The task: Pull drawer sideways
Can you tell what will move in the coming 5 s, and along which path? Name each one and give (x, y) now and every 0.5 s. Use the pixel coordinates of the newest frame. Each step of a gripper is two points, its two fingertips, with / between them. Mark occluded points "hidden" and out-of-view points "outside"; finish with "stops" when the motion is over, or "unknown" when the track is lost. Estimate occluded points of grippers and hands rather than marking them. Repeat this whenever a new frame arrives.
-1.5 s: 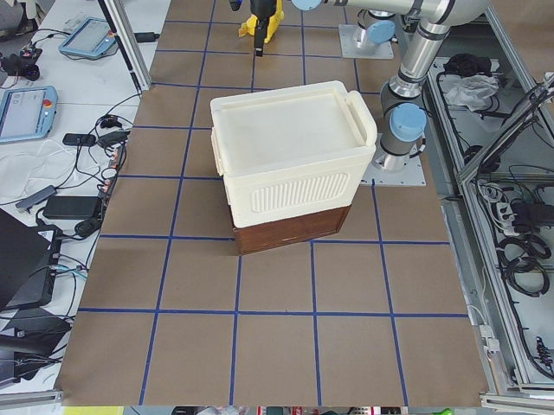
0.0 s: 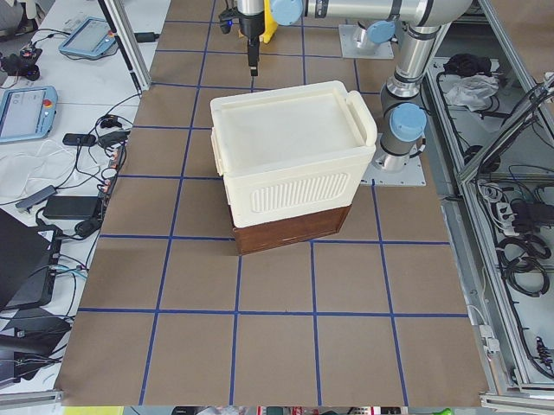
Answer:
black robot gripper: (254, 76)/(254, 69) (250, 98)/(250, 90) (247, 121)/(247, 111) (247, 136)/(247, 125) (252, 143)/(251, 133) (256, 150)/(254, 139) (256, 151)/(254, 141) (255, 153)/(254, 142) (255, 155)/(254, 145) (255, 156)/(254, 148) (255, 156)/(254, 151)

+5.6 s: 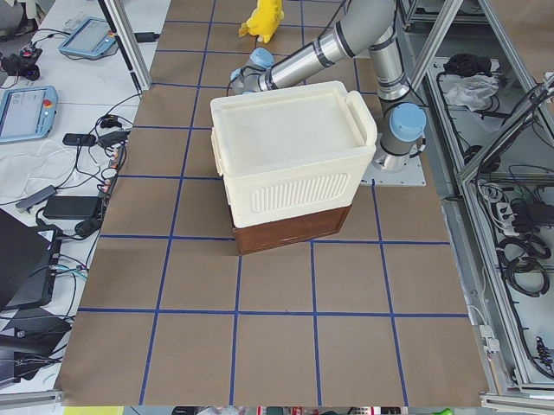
black robot gripper: (255, 156)/(255, 152) (255, 154)/(254, 151) (255, 153)/(254, 150) (255, 152)/(254, 149) (254, 151)/(253, 148) (254, 150)/(253, 147) (254, 150)/(253, 146) (253, 148)/(252, 145) (252, 146)/(251, 143) (250, 144)/(250, 140) (249, 142)/(248, 138)

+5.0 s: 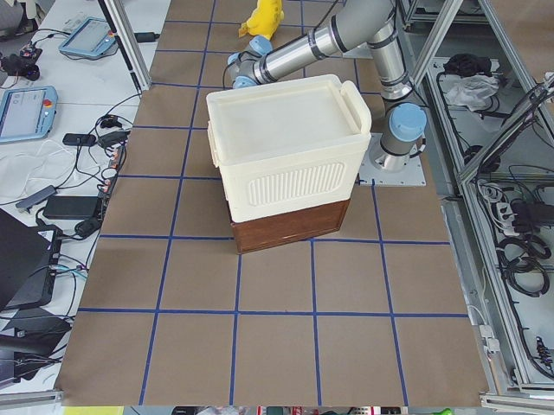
black robot gripper: (249, 142)/(248, 138) (248, 140)/(247, 136) (247, 138)/(246, 134) (247, 136)/(246, 133) (246, 135)/(245, 132) (246, 134)/(245, 129) (245, 133)/(243, 125) (244, 123)/(243, 113) (243, 98)/(246, 88) (242, 73)/(248, 63) (248, 59)/(255, 51)

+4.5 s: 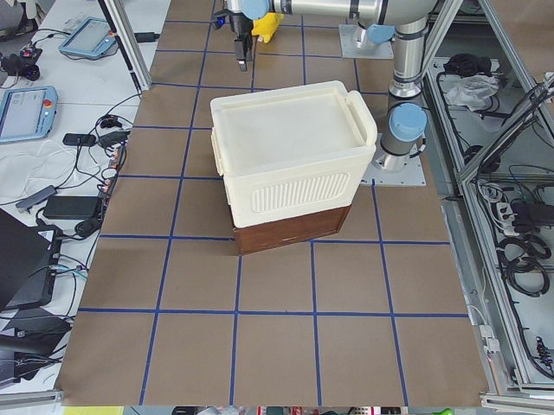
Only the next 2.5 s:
black robot gripper: (242, 71)/(248, 61) (248, 58)/(255, 50) (254, 46)/(261, 41) (255, 47)/(260, 42) (256, 49)/(258, 43) (259, 52)/(259, 46)

